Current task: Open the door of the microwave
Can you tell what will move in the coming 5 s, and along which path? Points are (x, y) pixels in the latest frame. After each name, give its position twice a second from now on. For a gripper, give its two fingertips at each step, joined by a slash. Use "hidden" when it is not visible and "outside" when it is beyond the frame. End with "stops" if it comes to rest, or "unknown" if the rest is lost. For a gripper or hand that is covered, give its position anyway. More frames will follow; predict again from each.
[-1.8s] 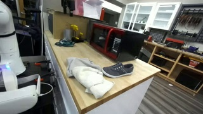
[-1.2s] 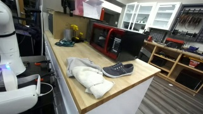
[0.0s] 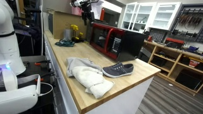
gripper: (92, 27)/(86, 25) (101, 30)/(94, 30) (107, 31)/(101, 33) (111, 35)/(104, 36) (110, 38)/(106, 38) (108, 38)/(106, 38) (110, 33)/(104, 32) (111, 33)/(106, 33) (111, 34)/(109, 34) (110, 34)/(108, 34) (105, 33)/(103, 33)

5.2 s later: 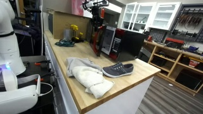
red and black microwave door: (96, 39) (90, 38) (87, 37) (86, 36) (89, 37) (89, 37) (86, 36) (83, 35) (78, 33) (76, 31) (75, 31)
gripper: (98, 32)/(96, 32) (86, 29)/(81, 28) (82, 24)/(75, 22) (85, 9)/(77, 7) (98, 14)/(92, 12) (102, 29)/(99, 27) (98, 26)/(96, 25) (94, 26)/(93, 25) (89, 27)/(88, 25) (85, 26)/(83, 24) (82, 26)/(78, 24)

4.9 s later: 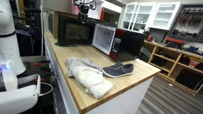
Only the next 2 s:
gripper: (82, 26)/(78, 24) (80, 27)/(75, 24) (84, 25)/(78, 24) (89, 21)/(83, 21) (89, 18)/(83, 18)

